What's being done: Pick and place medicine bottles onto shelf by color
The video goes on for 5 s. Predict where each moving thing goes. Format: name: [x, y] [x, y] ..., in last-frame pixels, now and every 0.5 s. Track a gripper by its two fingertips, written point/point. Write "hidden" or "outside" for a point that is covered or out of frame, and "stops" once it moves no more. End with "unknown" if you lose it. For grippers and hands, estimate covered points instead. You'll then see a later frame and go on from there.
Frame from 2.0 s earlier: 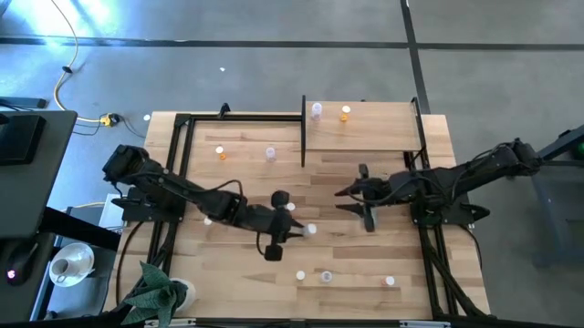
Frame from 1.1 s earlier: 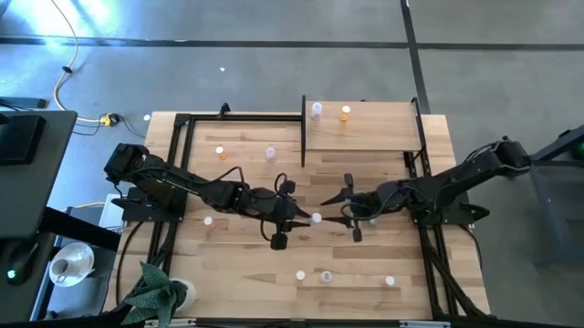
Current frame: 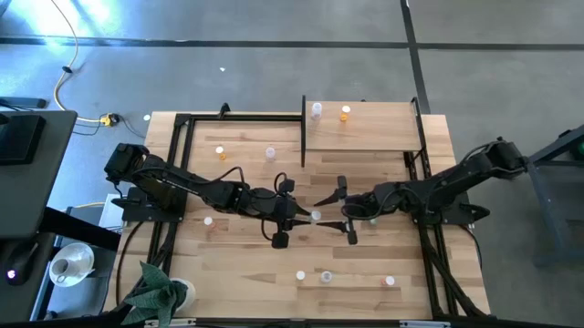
green medicine bottle: [314, 217] [314, 214] [315, 211] [315, 209] [316, 208] [327, 185] [364, 134] [388, 113] hidden hidden hidden
robot's left gripper: [311, 216]/[310, 222] [311, 211]/[311, 217] [311, 209]/[311, 215] [311, 209]/[311, 214] [310, 204]/[311, 214] stops
robot's right gripper: [316, 223]/[313, 206] [315, 220]/[312, 204] [314, 216]/[312, 204] [313, 211]/[312, 203] [313, 212]/[312, 203] [322, 193]/[323, 184] [359, 131]/[366, 125] [383, 105]/[390, 103] [395, 109]/[402, 109] stops

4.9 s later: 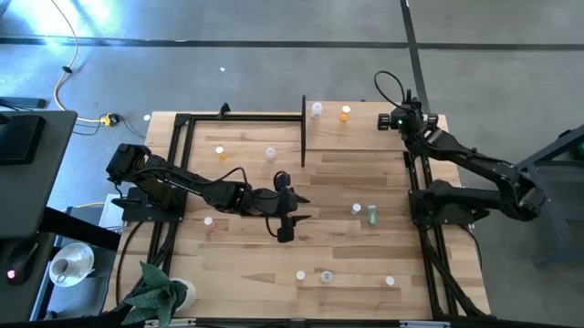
robot's left gripper: [310, 203]/[311, 216] [310, 203]/[311, 216] [309, 203]/[311, 216] [291, 191]/[294, 204] [283, 191]/[286, 203] [276, 193]/[279, 204] [276, 195]/[279, 206] [276, 199]/[278, 211] [271, 205]/[273, 216] [264, 192]/[267, 204] [268, 185]/[271, 197]
robot's right gripper: [398, 111]/[405, 112] [396, 113]/[405, 113] [399, 109]/[410, 109] [397, 114]/[407, 112] [376, 135]/[384, 128] [368, 177]/[371, 168] [371, 208]/[372, 198] [343, 220]/[344, 207] [327, 205]/[329, 193] [309, 206]/[311, 192] [296, 214]/[297, 201]

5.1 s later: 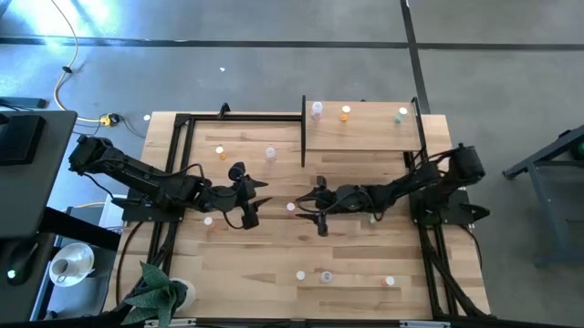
pink medicine bottle: [291, 209] [291, 209] [291, 209] [291, 208] [291, 206] [292, 204] [300, 188] [332, 155] [365, 131] [373, 124] [375, 121]
robot's right gripper: [295, 215]/[295, 202] [286, 216]/[286, 204] [288, 212]/[289, 200] [288, 212]/[289, 202] [289, 209]/[290, 203] [289, 209]/[290, 203] [295, 193]/[296, 186] [330, 151]/[333, 145] [365, 126]/[371, 121] [373, 120]/[378, 117] [373, 117]/[378, 114]

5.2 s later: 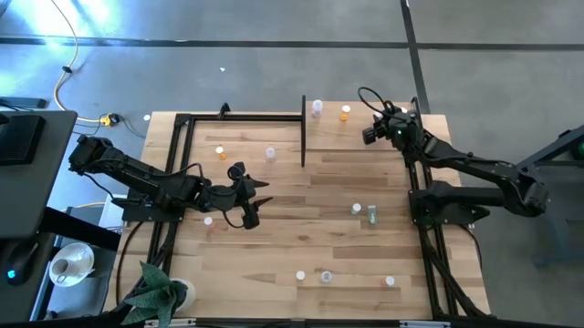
robot's left gripper: [269, 185]/[272, 197] [269, 185]/[272, 197] [269, 185]/[272, 197] [269, 185]/[272, 197] [265, 184]/[269, 196] [256, 164]/[263, 173] [254, 152]/[262, 160] [264, 150]/[274, 158] [266, 151]/[277, 158] [264, 147]/[274, 153] [267, 148]/[272, 151]
robot's right gripper: [374, 116]/[379, 114] [372, 117]/[377, 114] [372, 114]/[380, 111] [362, 134]/[367, 128] [356, 180]/[357, 171] [337, 189]/[340, 179] stops

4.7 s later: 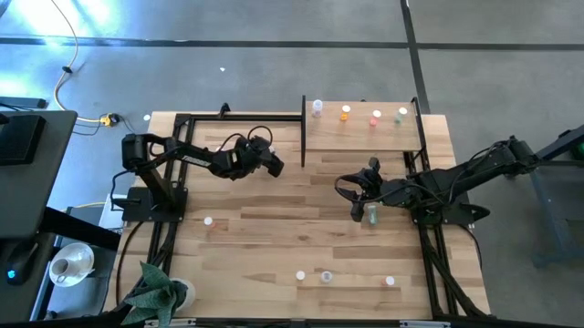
white medicine bottle: [271, 154] [270, 153] [269, 141] [286, 128] [311, 129] stops
robot's left gripper: [266, 147]/[274, 152] [267, 148]/[273, 151] [268, 135]/[274, 138] [285, 119]/[290, 125] [312, 121]/[316, 128] [314, 126]/[318, 133] [316, 123]/[320, 130] [315, 122]/[320, 129] [316, 118]/[322, 127] [303, 105]/[310, 115] [286, 133]/[291, 144]
robot's right gripper: [335, 188]/[339, 178] [336, 188]/[340, 178] [336, 188]/[340, 178] [337, 185]/[341, 175] [337, 184]/[342, 175] [337, 184]/[342, 175] [337, 184]/[342, 175] [337, 184]/[342, 175] [337, 184]/[342, 175] [337, 185]/[341, 176] [335, 199]/[337, 189]

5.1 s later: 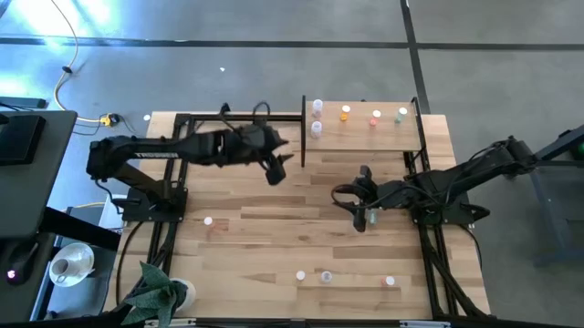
robot's left gripper: [288, 142]/[292, 153] [289, 168]/[293, 178] [289, 172]/[293, 182] stops
robot's right gripper: [333, 203]/[335, 193] [323, 224]/[321, 213] [309, 244]/[305, 233] [314, 260]/[308, 247] [303, 280]/[296, 266] [302, 283]/[295, 270] [302, 283]/[294, 270] [302, 284]/[294, 271] [303, 285]/[296, 274] [301, 283]/[295, 273] [300, 281]/[296, 274]

